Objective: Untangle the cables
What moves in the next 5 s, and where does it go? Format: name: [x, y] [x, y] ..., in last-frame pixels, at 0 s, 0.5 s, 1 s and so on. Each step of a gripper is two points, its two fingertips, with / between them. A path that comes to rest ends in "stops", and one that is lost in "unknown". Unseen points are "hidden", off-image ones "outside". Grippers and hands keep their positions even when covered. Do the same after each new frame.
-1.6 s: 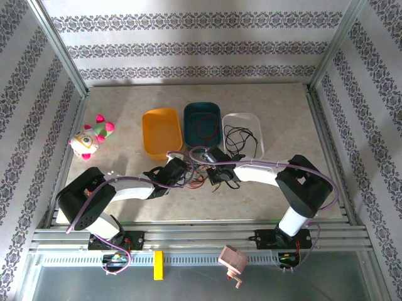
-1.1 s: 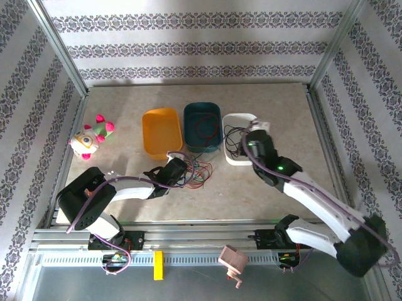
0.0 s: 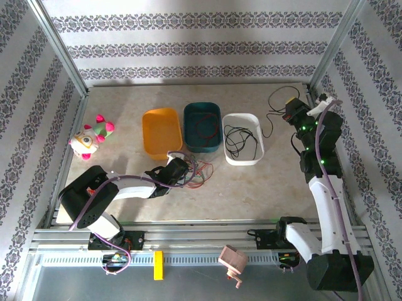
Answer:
black cable: [280, 110] [261, 124] [242, 139] stops
robot's right gripper: [290, 99]/[291, 99] [268, 105]/[268, 105] [253, 136]/[253, 137] [249, 138]/[256, 142] [218, 144]/[227, 145] [200, 165]/[209, 164] [200, 166]/[210, 165] [199, 170]/[207, 169] [210, 162]/[210, 162] [237, 128]/[238, 128] [206, 155]/[216, 154]

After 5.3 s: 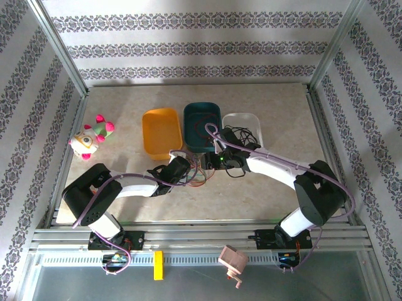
red cable: [201, 169] [200, 169] [199, 154] [226, 127] [249, 110] [250, 89] [241, 71] [231, 71] [216, 100] [203, 127] [204, 127]
robot's right gripper: [203, 164]/[213, 163] [205, 164]/[205, 164] [208, 143]/[209, 143] [250, 112]/[250, 112] [287, 97]/[287, 97] [270, 74]/[270, 75] [262, 52]/[262, 52] [255, 42]/[255, 42] [231, 83]/[231, 83] [218, 119]/[218, 119] [219, 117]/[219, 117]

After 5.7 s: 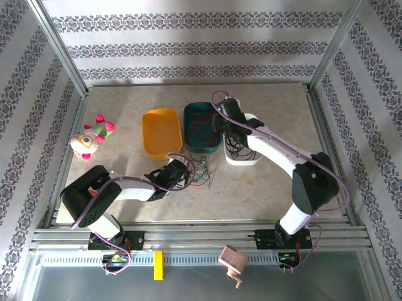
red cable: [197, 172] [197, 172] [197, 171] [197, 172] [198, 173] [198, 174] [198, 173] [200, 169] [207, 156] [222, 145] [241, 135]
green cable: [195, 170] [195, 170] [195, 170] [195, 170] [196, 169] [196, 169] [196, 169] [198, 169] [200, 167] stops
green cable: [200, 169] [200, 169] [200, 168] [200, 167] [200, 167] [200, 167] [200, 167] [202, 167] [206, 166] [210, 164] [210, 163]
green cable: [203, 172] [203, 172] [203, 171] [204, 171] [204, 171] [204, 171] [204, 170] [206, 169] [210, 167] [214, 166] [215, 166]
robot's left gripper: [174, 170]/[185, 173] [173, 170]/[184, 173] [173, 170]/[184, 173] [174, 169]/[185, 172] [170, 168]/[183, 172] [178, 165]/[195, 170] [180, 164]/[197, 169] [185, 164]/[198, 168] stops
robot's right gripper: [217, 121]/[228, 123] [193, 169]/[201, 166] [195, 165]/[196, 165] [203, 155]/[203, 155] [205, 161]/[206, 161] [204, 165]/[209, 165] [205, 163]/[207, 163] [206, 159]/[206, 159] [217, 136]/[217, 136] [245, 124]/[246, 124] [266, 118]/[266, 118]

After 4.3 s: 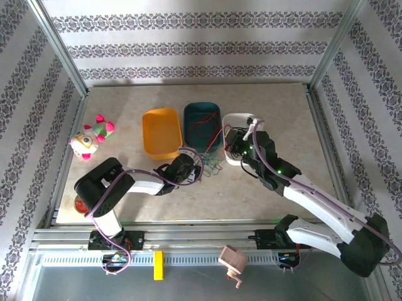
red cable: [213, 149] [235, 138] [251, 130] [280, 120] [241, 105] [204, 120] [203, 129] stops
robot's left gripper: [185, 164]/[198, 168] [185, 164]/[198, 168] [187, 164]/[197, 167] [186, 164]/[194, 167] [180, 166]/[188, 169] [172, 161]/[183, 162] [171, 161]/[183, 162] [170, 161]/[183, 162] [178, 157]/[195, 163] [193, 158]/[200, 160] [197, 160]/[197, 160]
robot's right gripper: [229, 131]/[229, 131] [257, 120]/[257, 120] [280, 118]/[280, 118] [291, 117]/[292, 118] [250, 93]/[250, 93] [213, 102]/[213, 102] [213, 122]/[213, 122] [215, 114]/[224, 116] [212, 143]/[220, 142] [213, 156]/[221, 155] [212, 158]/[220, 157]

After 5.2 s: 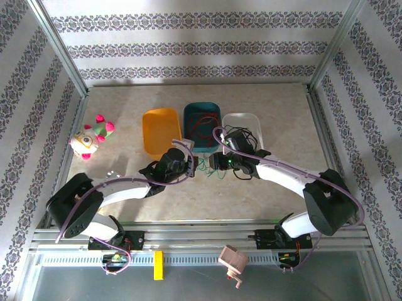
green cable: [198, 165] [194, 165] [190, 171] [188, 173] [185, 171] [172, 157] [160, 143] [162, 143] [160, 134] [167, 139] [167, 140]
green cable: [207, 167] [205, 167] [201, 169] stops
green cable: [217, 170] [215, 170] [210, 171] [208, 172] [208, 172] [209, 172] [211, 172] stops
robot's left gripper: [196, 157]/[196, 157] [192, 157]/[192, 157] [189, 166]/[189, 166] [187, 170]/[187, 170] [184, 170]/[184, 170] [164, 147]/[164, 147] [155, 139]/[155, 139] [155, 138]/[155, 138] [153, 122]/[154, 122] [174, 127]/[191, 132] [194, 170]/[205, 180]
robot's right gripper: [211, 161]/[219, 160] [205, 163]/[213, 163] [196, 171]/[203, 170] [191, 170]/[198, 170] [193, 170]/[194, 170] [202, 171]/[202, 171] [203, 171]/[204, 171] [198, 157]/[205, 156] [200, 156]/[208, 155] [206, 157]/[214, 156] [213, 169]/[220, 169]

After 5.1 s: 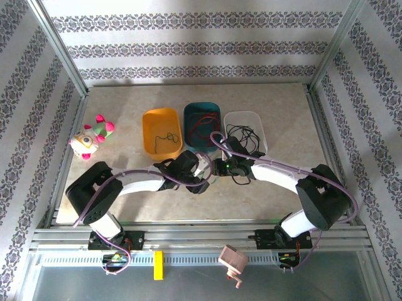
green cable: [199, 171] [203, 167] [208, 161] [207, 158] [206, 158] [203, 159] [198, 159] [197, 160] [196, 160] [198, 147] [200, 134]
green cable: [214, 172] [216, 169] [218, 164] [218, 164] [219, 164] [215, 163] [208, 161] [207, 162] [213, 162] [244, 148] [275, 134]
robot's left gripper: [195, 173]/[205, 184] [199, 174]/[200, 175] [203, 165]/[203, 165] [198, 160]/[198, 160] [197, 161]/[197, 161] [192, 160]/[192, 160] [184, 163]/[184, 163] [183, 164]/[183, 164] [182, 165]/[182, 165] [181, 165]/[181, 165] [178, 149]/[178, 149]
robot's right gripper: [213, 169]/[221, 169] [218, 171]/[218, 171] [226, 164]/[226, 164] [226, 161]/[227, 161] [218, 161]/[226, 162] [218, 161]/[228, 162] [217, 163]/[226, 163] [213, 162]/[221, 162] [215, 160]/[215, 160] [239, 140]/[240, 140] [284, 140]/[284, 140]

